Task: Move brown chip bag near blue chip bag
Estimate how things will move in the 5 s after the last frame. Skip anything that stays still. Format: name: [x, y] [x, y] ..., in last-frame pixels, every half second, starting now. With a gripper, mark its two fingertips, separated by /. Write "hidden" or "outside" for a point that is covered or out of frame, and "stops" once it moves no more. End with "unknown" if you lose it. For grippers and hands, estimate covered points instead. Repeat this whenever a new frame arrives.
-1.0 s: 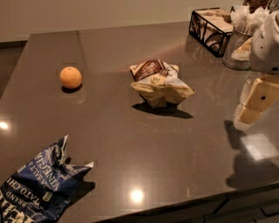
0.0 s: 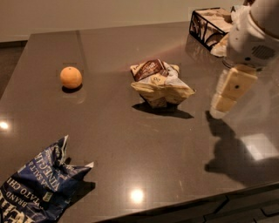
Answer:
brown chip bag: [160, 84] [160, 84] [160, 84] [160, 84] [160, 84] [161, 86] [147, 91] [122, 101] [99, 111] [95, 118] [97, 121]
robot gripper: [216, 115]/[212, 52] [186, 106]/[192, 52] [164, 97]/[180, 50] [159, 94]/[175, 54] [159, 92]/[171, 64] [161, 91]/[166, 78] [153, 88]/[156, 81] [128, 95]/[129, 88] [107, 103]/[108, 96] [100, 110]/[101, 101] [99, 112]/[99, 101]

